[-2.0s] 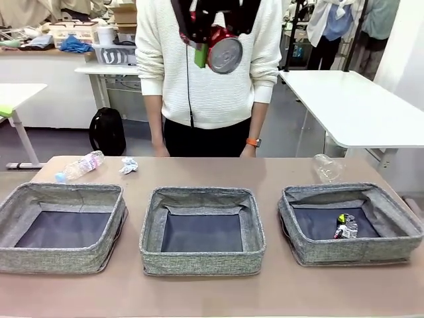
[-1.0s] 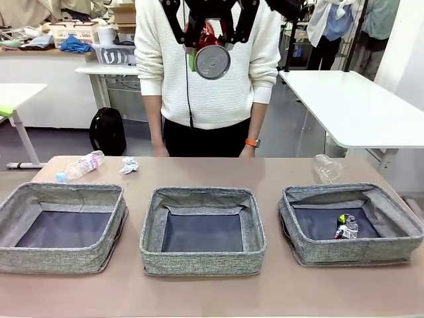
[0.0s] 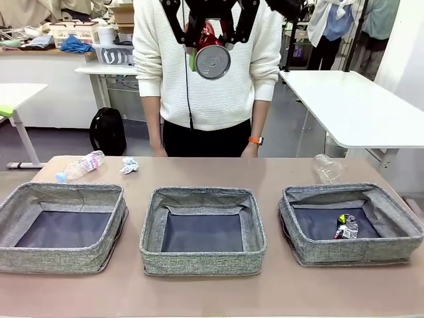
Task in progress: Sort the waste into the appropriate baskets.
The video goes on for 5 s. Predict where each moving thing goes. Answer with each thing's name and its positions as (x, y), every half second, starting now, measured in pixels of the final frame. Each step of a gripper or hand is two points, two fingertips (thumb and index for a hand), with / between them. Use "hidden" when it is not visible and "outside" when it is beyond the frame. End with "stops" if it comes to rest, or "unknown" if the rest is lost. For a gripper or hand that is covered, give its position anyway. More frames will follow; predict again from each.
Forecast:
crushed red can: (208, 50) (208, 50) (217, 59) (259, 104) (302, 149) (339, 188) (348, 200) (331, 214) (319, 223) stops
hand on the left: (167, 162)/(163, 173) (167, 162)/(163, 173) (167, 162)/(163, 173) (167, 162)/(163, 173) (167, 162)/(163, 173) (167, 162)/(163, 173) (167, 162)/(163, 173) (167, 162)/(163, 173) (163, 162)/(159, 173) (157, 162)/(153, 173) (154, 162)/(150, 173)
hand on the right: (240, 159)/(246, 170) (263, 151)/(281, 166) (280, 145)/(309, 162) (281, 146)/(309, 163) (282, 147)/(310, 163) (283, 147)/(310, 163) (283, 147)/(311, 164) (282, 147)/(310, 163) (269, 150)/(291, 164) (249, 154)/(260, 166) (236, 158)/(241, 168)
robot's right gripper: (214, 66)/(195, 66) (214, 66)/(195, 66) (214, 66)/(195, 66) (214, 66)/(195, 66) (284, 132)/(268, 132) (341, 204)/(328, 200) (346, 211)/(334, 205) (352, 211)/(325, 196) (353, 208)/(321, 190) (336, 190)/(311, 163) (325, 124)/(323, 75)

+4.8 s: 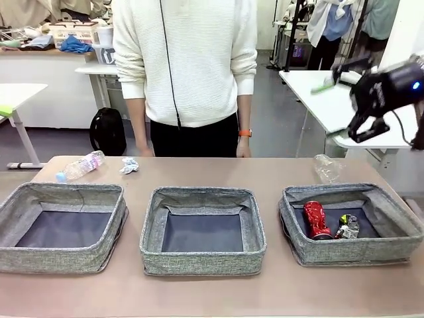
hand on the left: (154, 162)/(150, 173) (155, 162)/(151, 173) (156, 162)/(152, 173) (164, 162)/(160, 172) (165, 154)/(158, 164) (158, 133)/(142, 146) (158, 134)/(137, 149) stops
robot's left gripper: (10, 114)/outside (10, 114)/outside (10, 114)/outside (10, 114)/outside (10, 114)/outside (10, 114)/outside (10, 114)/outside (64, 139)/(33, 156) (85, 151)/(49, 151) (108, 150)/(77, 150) (127, 158)/(102, 158)
robot's right gripper: (325, 133)/(313, 90) (325, 127)/(323, 79) (324, 121)/(321, 72) stops

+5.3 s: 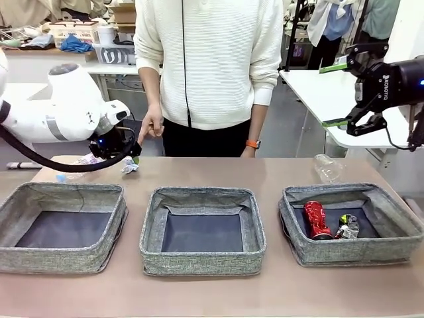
crumpled white paper: (129, 166) (129, 166) (129, 166) (128, 166) (128, 165) (127, 165) (118, 161) (85, 143) (76, 148) (103, 138) (155, 105)
hand on the left: (158, 133)/(138, 149) (158, 134)/(139, 149) (158, 134)/(139, 149) (158, 134)/(139, 149) (158, 134)/(139, 149) (158, 134)/(139, 149) (158, 137)/(140, 151) (159, 153)/(151, 164) (156, 160)/(151, 171) stops
hand on the right: (240, 162)/(244, 173) (240, 162)/(244, 173) (240, 162)/(244, 173) (240, 162)/(244, 173) (240, 162)/(244, 173) (239, 161)/(243, 173) (237, 161)/(241, 172) (232, 160)/(236, 171) stops
robot's left gripper: (137, 163)/(113, 163) (143, 162)/(119, 163) (142, 165)/(119, 164) (134, 166)/(128, 166) (132, 166)/(131, 166) (132, 166)/(131, 166) (125, 164)/(124, 164) (94, 140)/(92, 140) (82, 152)/(81, 152) (107, 142)/(105, 142) (164, 111)/(161, 111)

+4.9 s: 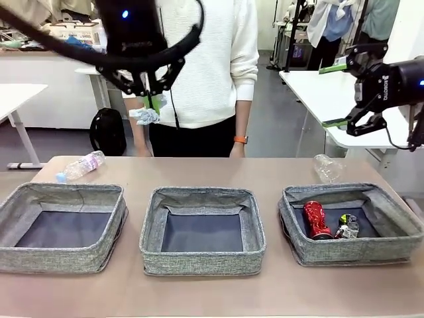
crumpled white paper: (148, 111) (182, 80) (185, 65) (187, 49) (187, 50) (187, 50) (187, 50) (187, 50) (187, 50) (157, 63) (74, 152)
hand on the left: (152, 160)/(148, 172) (161, 161)/(157, 172) (162, 161)/(158, 172) (164, 161)/(160, 172) (163, 161)/(159, 172) (164, 159)/(159, 169) (144, 141)/(133, 154) (120, 144)/(94, 157) (117, 146)/(87, 158) stops
hand on the right: (229, 159)/(234, 170) (236, 160)/(240, 171) (237, 160)/(241, 171) (238, 160)/(242, 172) stops
robot's left gripper: (157, 112)/(155, 113) (192, 87)/(189, 87) (196, 60)/(194, 60) (197, 56)/(195, 56) (198, 56)/(195, 56) (198, 56)/(195, 56) (198, 56)/(195, 56) (198, 56)/(195, 56) (198, 56)/(195, 56) (174, 68)/(172, 68) (69, 155)/(67, 156)

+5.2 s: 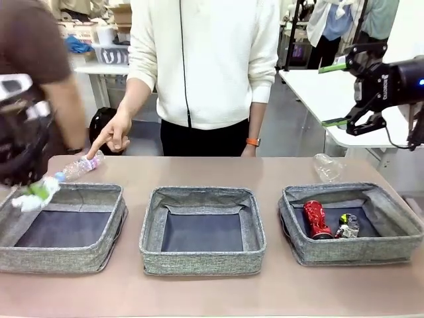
crumpled white paper: (36, 195) (44, 197) (53, 199) (64, 218) (74, 236) stops
hand on the left: (118, 146)/(88, 159) (117, 148)/(87, 160) (117, 149)/(87, 161) (118, 149)/(88, 161) (130, 151)/(106, 162) (157, 155)/(147, 166) (155, 159)/(150, 169) (153, 160)/(148, 171) (162, 161)/(157, 172) stops
hand on the right: (240, 161)/(244, 172) (241, 162)/(245, 173) (242, 162)/(246, 173) (242, 162)/(246, 173) (239, 161)/(243, 172) (231, 159)/(235, 171) (228, 159)/(233, 170) (229, 158)/(234, 170) (239, 156)/(246, 166) (273, 141)/(295, 151) (282, 139)/(307, 150)
robot's left gripper: (46, 199)/(44, 199) (50, 197)/(49, 198) (71, 189)/(41, 203) (74, 186)/(38, 202) (85, 173)/(57, 193) (10, 91)/(31, 130) outside/(12, 103) outside/(13, 104) stops

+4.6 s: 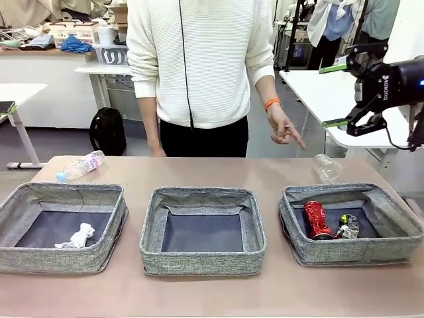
robot's right gripper: (324, 123)/(321, 74) (324, 123)/(321, 74) (325, 139)/(314, 97) (366, 147)/(339, 136) (386, 120)/(357, 124) (364, 126)/(337, 129) (343, 147)/(318, 149) (346, 159)/(321, 160) (340, 168)/(316, 168) (340, 172)/(317, 171) (334, 175)/(321, 175)

